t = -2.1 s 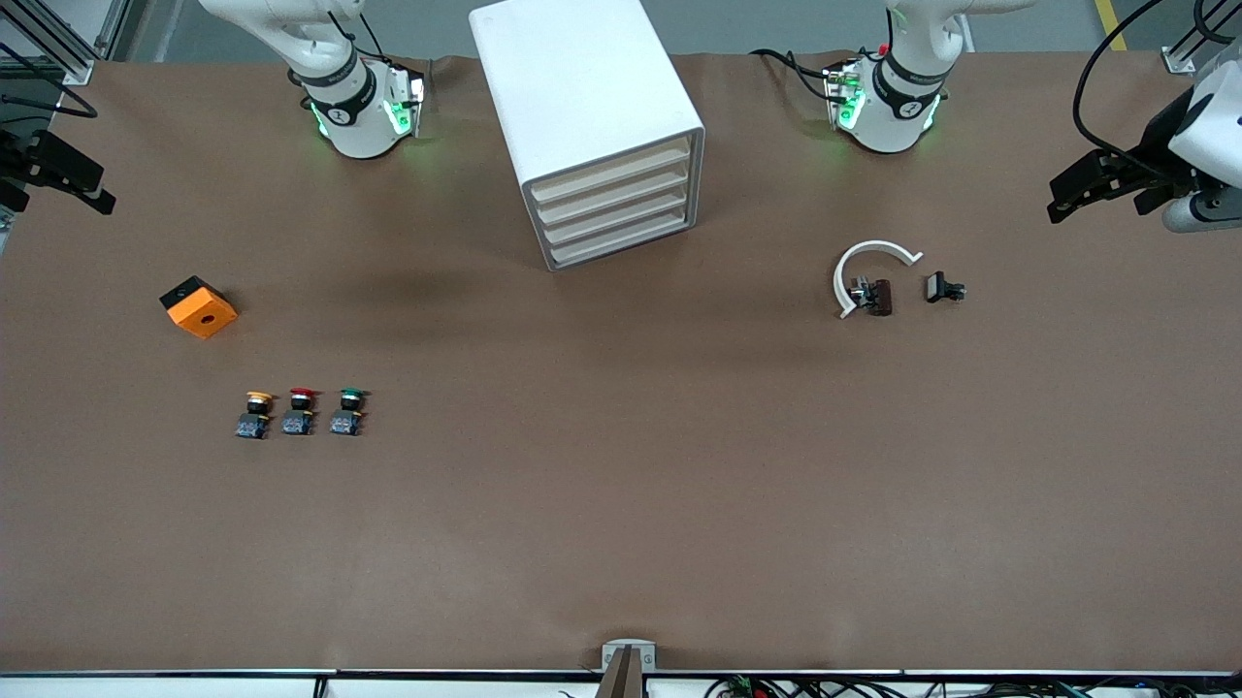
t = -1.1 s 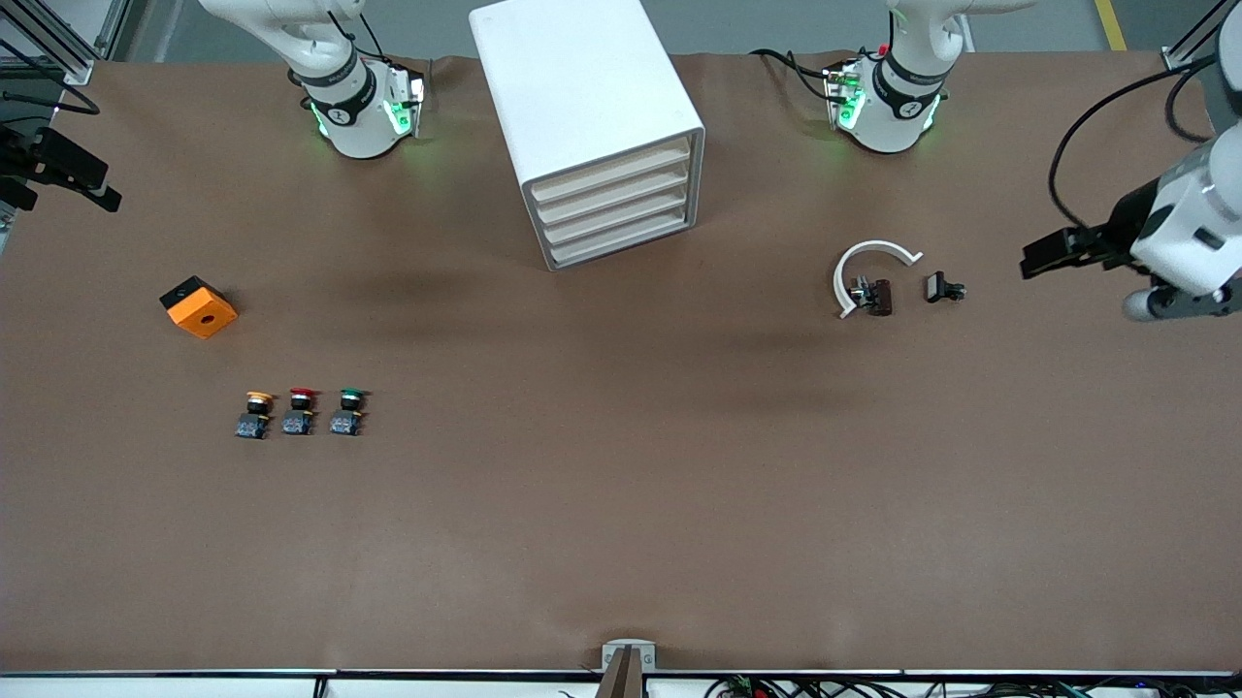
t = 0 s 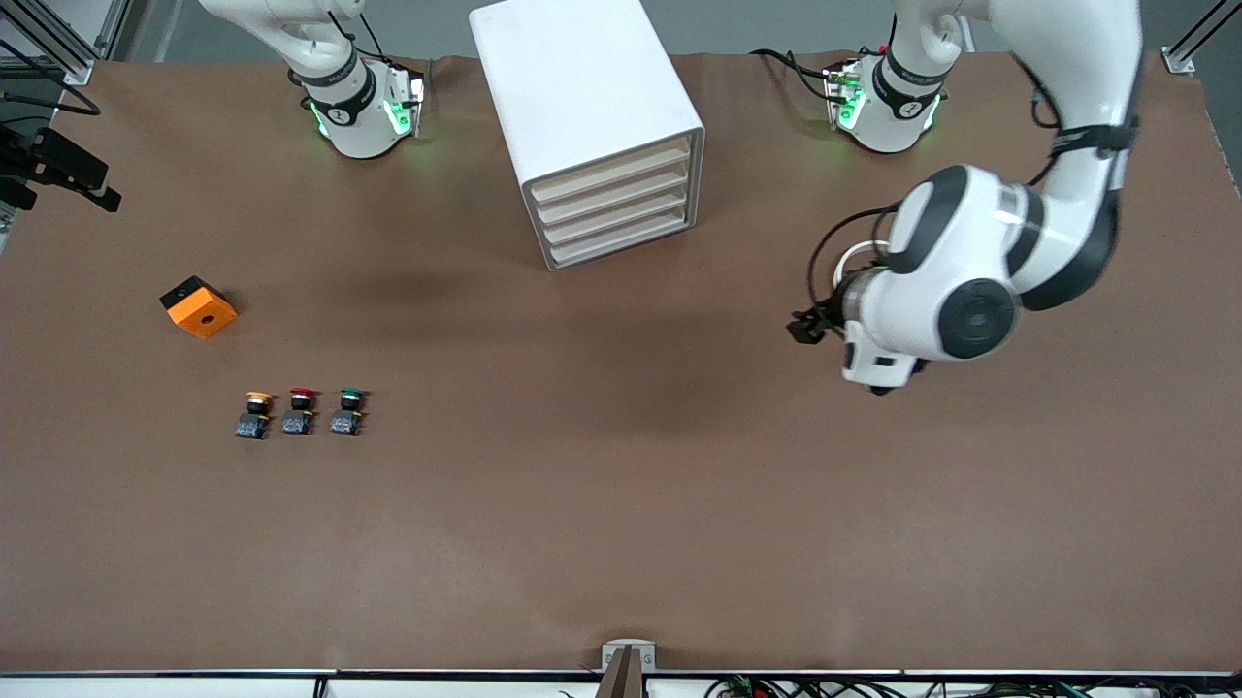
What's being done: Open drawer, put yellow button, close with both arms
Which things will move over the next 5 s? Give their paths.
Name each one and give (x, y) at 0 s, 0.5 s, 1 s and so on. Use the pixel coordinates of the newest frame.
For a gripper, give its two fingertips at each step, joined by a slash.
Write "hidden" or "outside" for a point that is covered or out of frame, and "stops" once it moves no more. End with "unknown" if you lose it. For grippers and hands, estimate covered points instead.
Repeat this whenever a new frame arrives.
white top drawer: (590, 109) (590, 109) (590, 109) (590, 109) (590, 109) (590, 109) (590, 109) (602, 139) (616, 175) (622, 192) (625, 204)
robot's left gripper: (799, 316)/(847, 279) (727, 307)/(759, 256) (675, 288)/(680, 235) (646, 254)/(645, 210) (626, 225)/(621, 187) (620, 183)/(617, 158) (619, 172)/(619, 166) (628, 192)/(627, 186) (645, 232)/(644, 226) (658, 266)/(657, 261) (659, 295)/(656, 273)
robot's right gripper: (36, 203)/(114, 205) (37, 202)/(115, 204) (37, 202)/(116, 204) (38, 201)/(116, 203) (37, 201)/(116, 203) (31, 203)/(111, 205) (31, 205)/(113, 205) (28, 204)/(111, 205) (5, 201)/(92, 201) (78, 280)/(153, 280) (102, 340)/(169, 345)

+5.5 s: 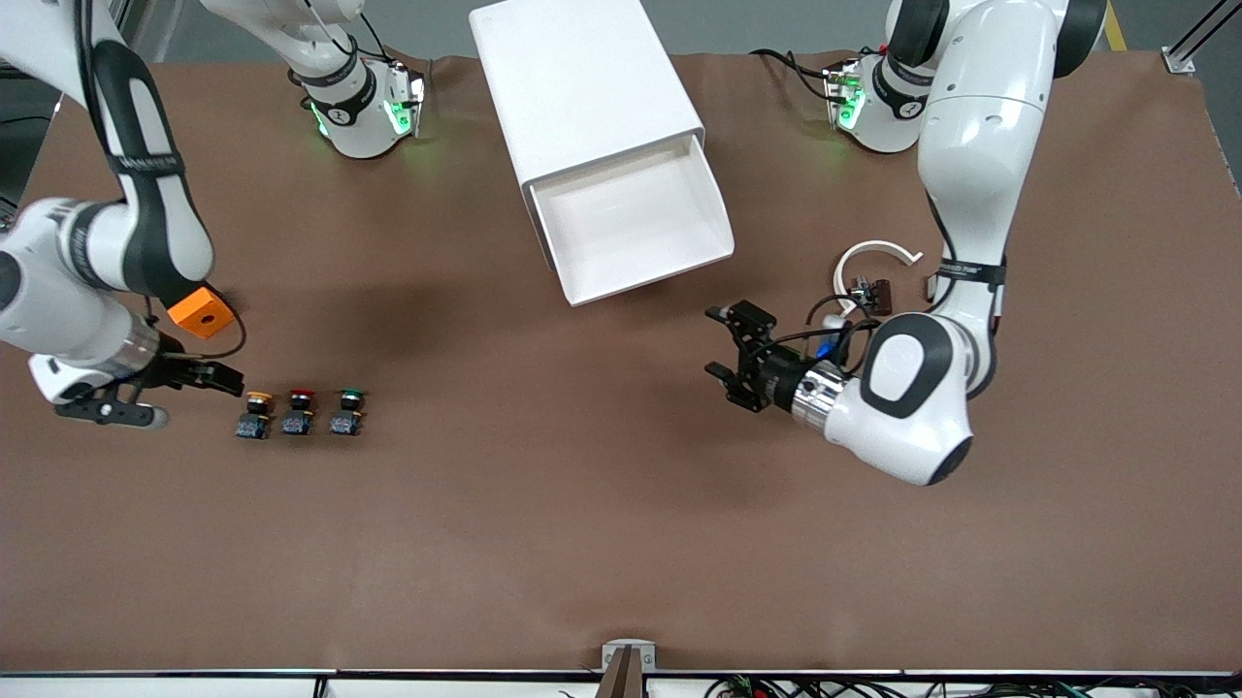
yellow push button: (254, 415) (254, 415) (254, 415) (253, 416) (258, 395) (328, 332) (481, 241) (559, 221) (625, 212) (632, 226) (633, 231)
robot's left gripper: (707, 363)/(708, 312) (747, 388)/(755, 329) (834, 411)/(854, 351) (869, 402)/(912, 352) (896, 403)/(950, 363) (906, 399)/(968, 370) (927, 396)/(991, 376) (917, 389)/(982, 373) stops
robot's right gripper: (179, 383)/(234, 390) (209, 410)/(258, 420) (219, 410)/(265, 422) (242, 416)/(262, 421) (235, 404)/(255, 411) (303, 327)/(323, 341) (481, 235)/(499, 253) (579, 180)/(595, 198) (619, 206)/(633, 225) (628, 210)/(642, 230) (615, 199)/(648, 243)

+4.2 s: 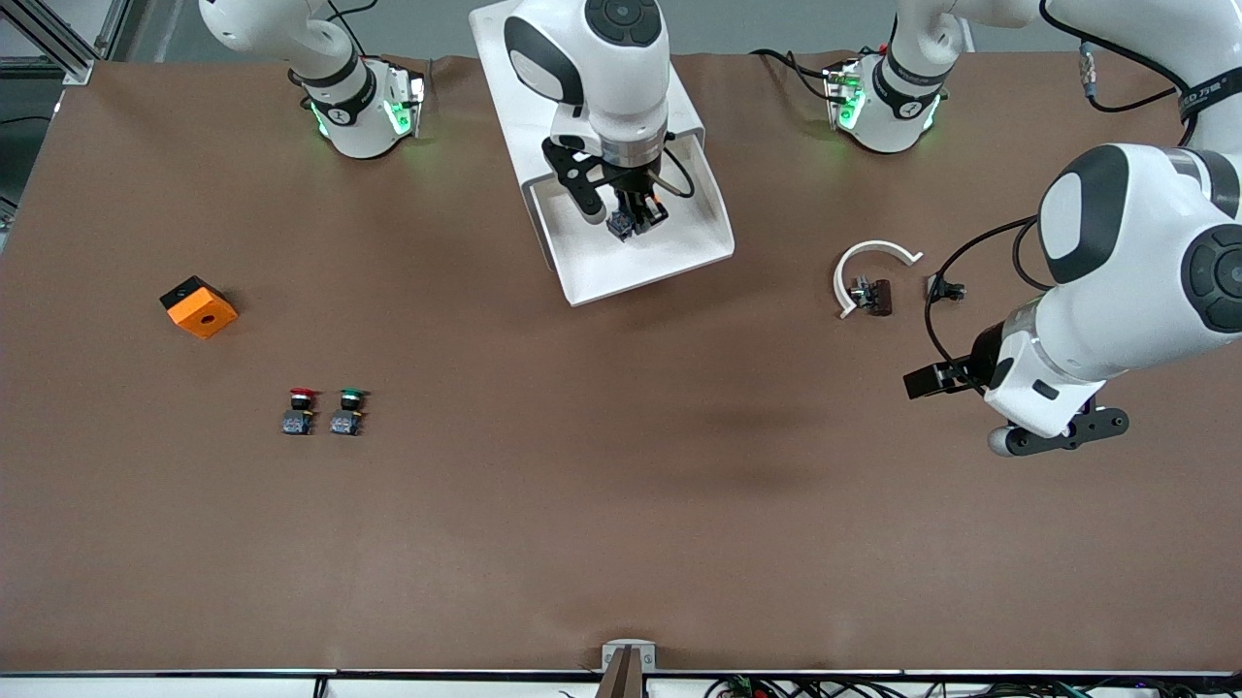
white top drawer: (629, 215) (629, 215) (629, 215) (629, 215) (629, 215) (629, 215) (629, 215) (621, 193) (609, 160) (599, 135) (590, 109)
yellow push button: (631, 219) (633, 231) (634, 231) (635, 231) (635, 231) (635, 231) (635, 231) (626, 209) (619, 190) hidden hidden
robot's left gripper: (911, 392)/(976, 378) (909, 392)/(975, 378) (892, 387)/(958, 375) (812, 379)/(875, 375) (739, 361)/(799, 356) (691, 333)/(748, 323) (658, 306)/(713, 291) (632, 273)/(685, 257) (620, 237)/(672, 221) (606, 210)/(657, 193) (603, 195)/(653, 178)
robot's right gripper: (627, 211)/(640, 230) (622, 204)/(644, 236) (592, 218)/(630, 261) (406, 297)/(461, 336) (199, 345)/(268, 361) (141, 353)/(214, 362) (132, 353)/(205, 363) (71, 330)/(150, 335) (36, 300)/(117, 308) (1, 265)/(86, 274) outside/(75, 257)

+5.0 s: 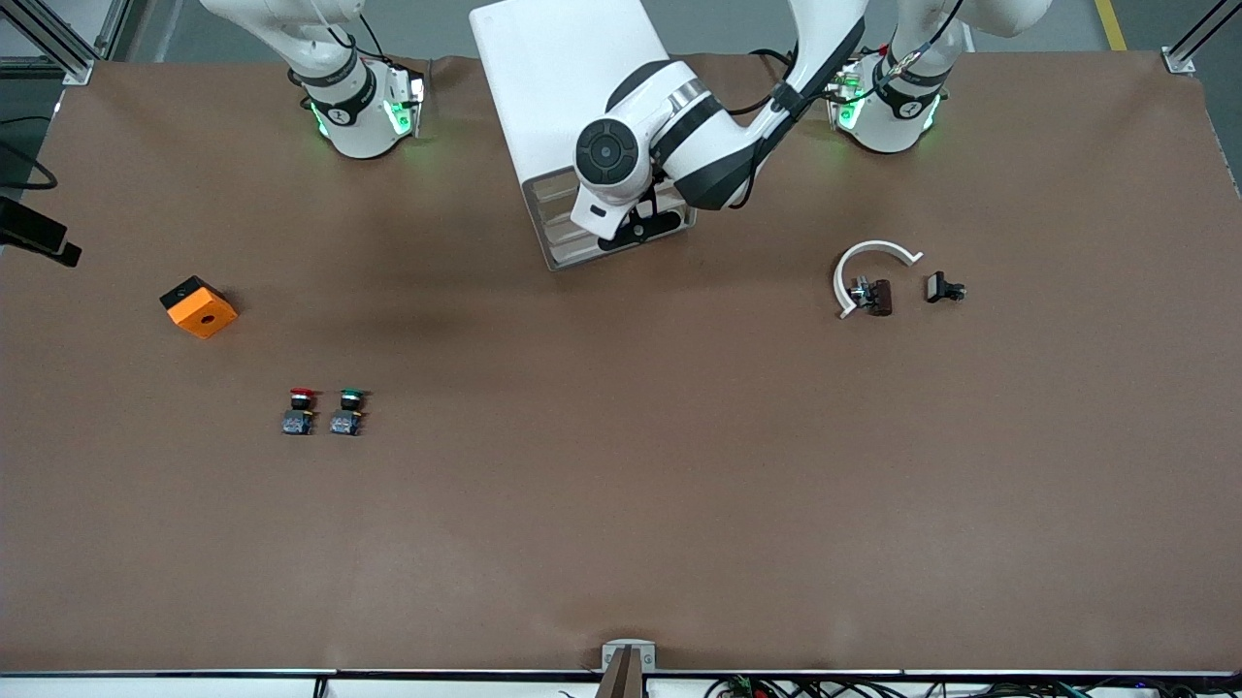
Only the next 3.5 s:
robot's left gripper: (603, 195)/(653, 178) (611, 217)/(661, 197) (678, 312)/(730, 284) (791, 378)/(848, 348) (943, 368)/(1015, 350) (1021, 290)/(1102, 284) (1013, 210)/(1094, 205) (1018, 202)/(1099, 198)
robot's right gripper: outside/(74, 258) (27, 224)/(106, 231) stops

